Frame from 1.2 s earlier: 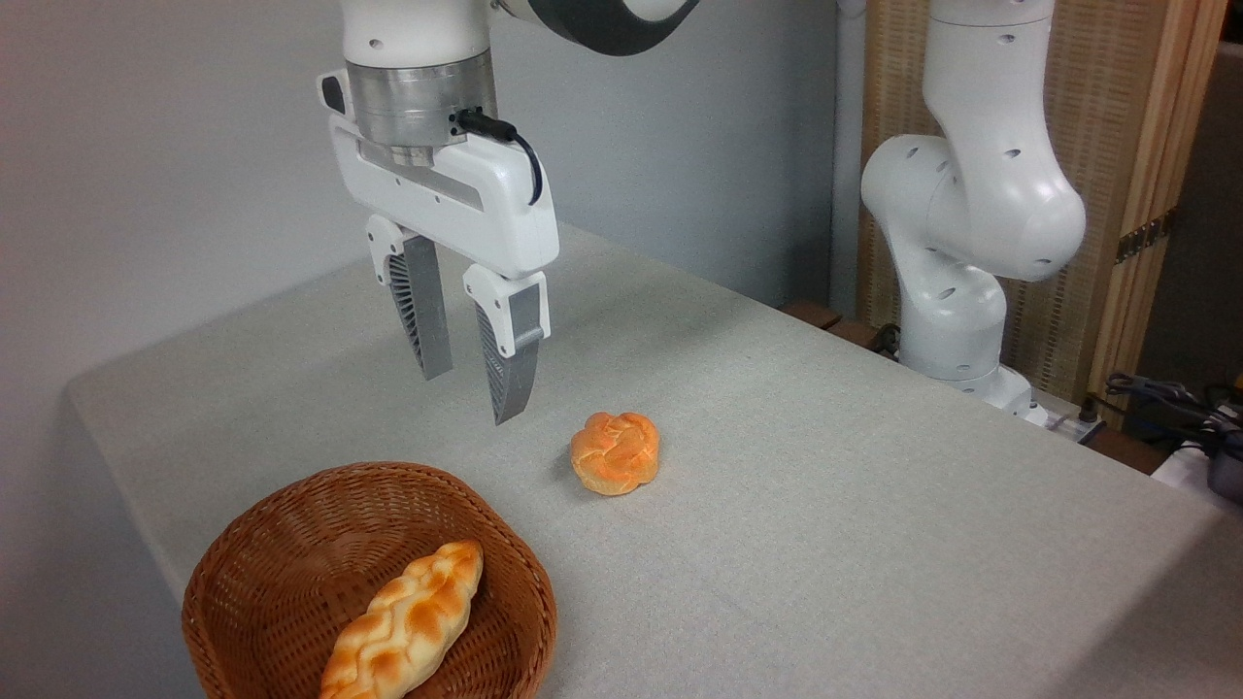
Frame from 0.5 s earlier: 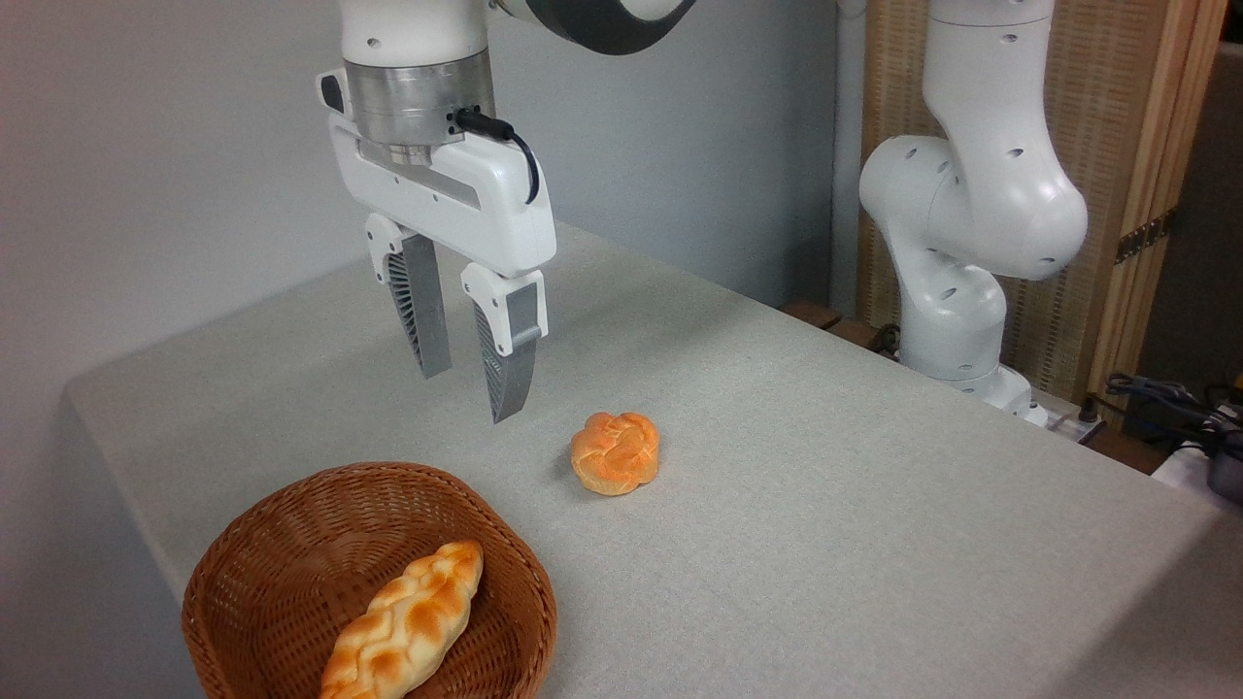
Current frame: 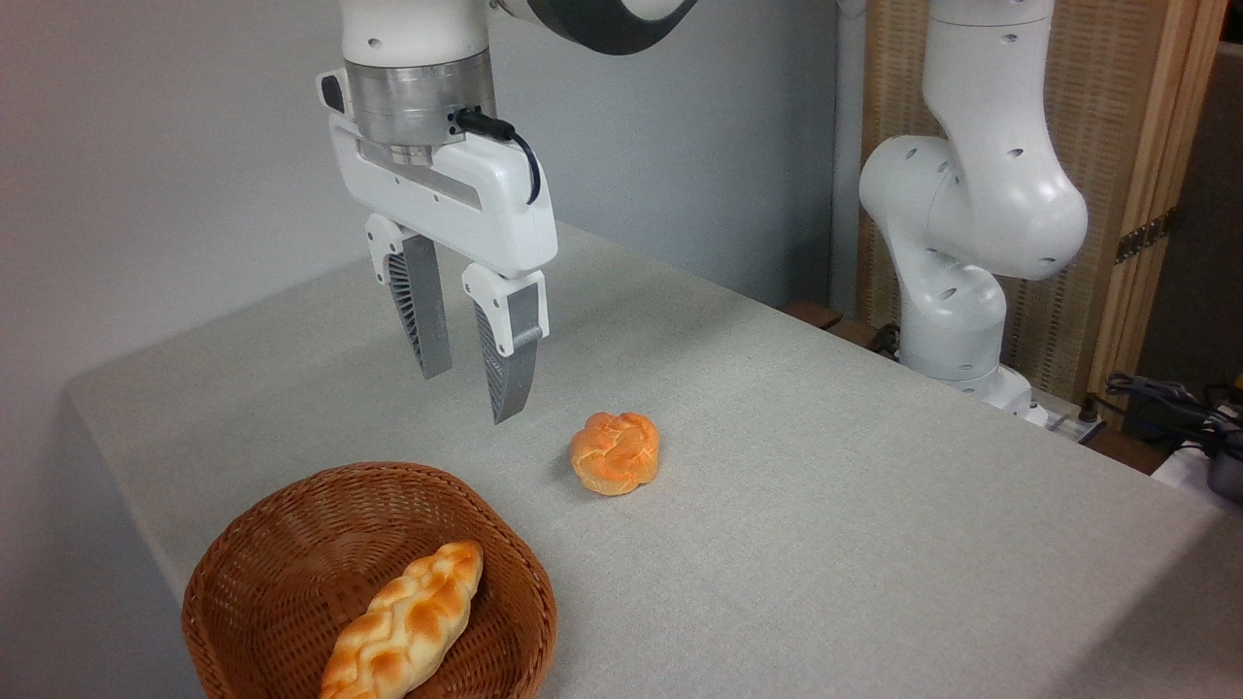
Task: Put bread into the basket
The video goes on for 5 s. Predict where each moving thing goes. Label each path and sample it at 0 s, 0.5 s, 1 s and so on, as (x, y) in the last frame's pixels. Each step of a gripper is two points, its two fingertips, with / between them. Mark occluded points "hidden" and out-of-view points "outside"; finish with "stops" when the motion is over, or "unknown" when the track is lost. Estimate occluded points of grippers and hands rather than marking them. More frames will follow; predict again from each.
robot gripper: (437, 373)/(507, 417) (438, 374)/(509, 419) (437, 373)/(509, 419) (432, 370)/(507, 417) (429, 369)/(507, 415) (430, 368)/(507, 415) (431, 367)/(507, 414) (431, 367)/(507, 414) (429, 365)/(504, 412) (438, 366)/(508, 412) (520, 401)/(583, 445)

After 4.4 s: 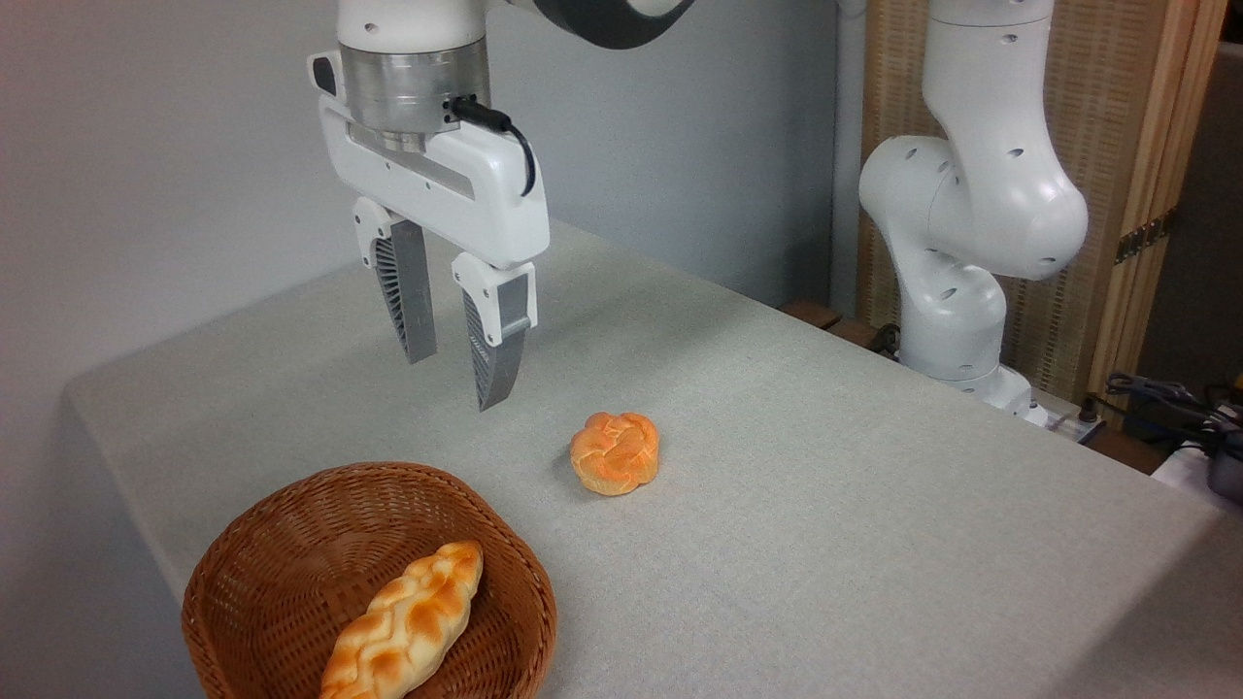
round bread roll: (616, 452) (616, 452) (615, 452) (611, 445) (600, 424) (600, 425) (593, 423) (567, 414) (489, 404) (417, 443) (348, 550)
robot gripper: (422, 359)/(493, 406) (503, 394)/(568, 438) (572, 426)/(630, 468) (582, 441)/(637, 480) (572, 428)/(620, 470) (577, 433)/(610, 458) (573, 430)/(598, 452) (546, 415)/(569, 439) (463, 404)/(490, 434) (399, 433)/(428, 466) (374, 483)/(411, 524)

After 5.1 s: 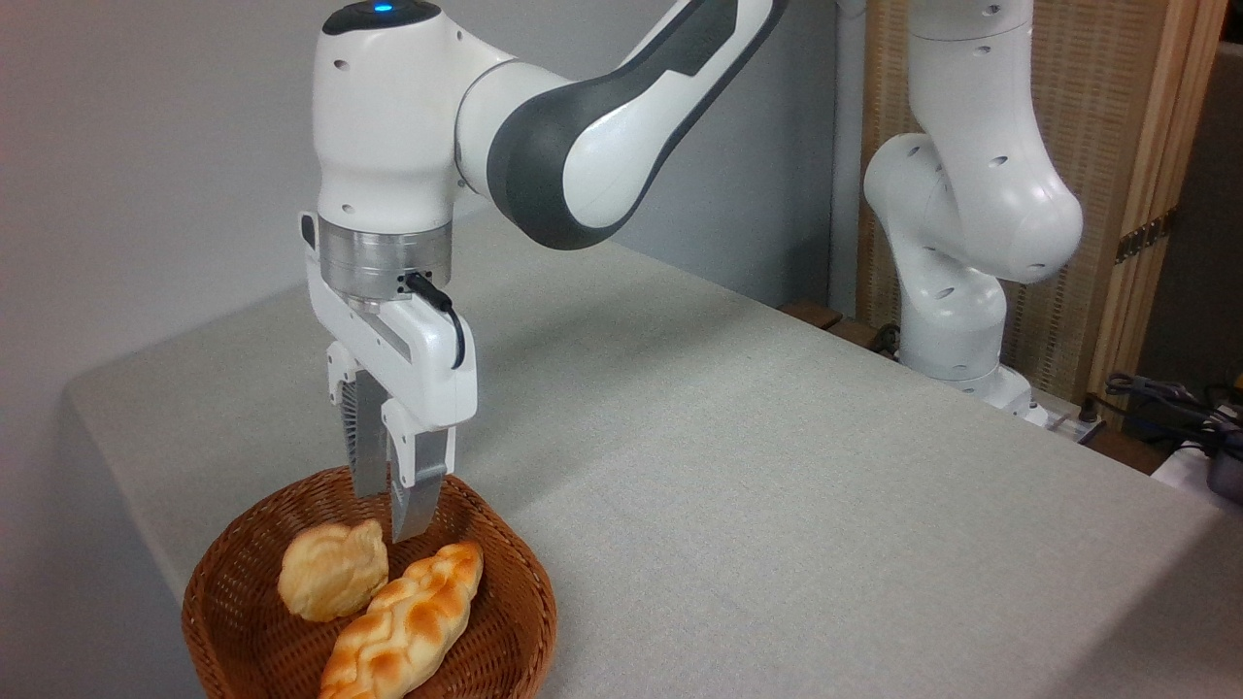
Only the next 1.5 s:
robot gripper: (369, 493)/(408, 536) (390, 437)/(437, 483) (411, 381)/(466, 430) (423, 348)/(484, 398)

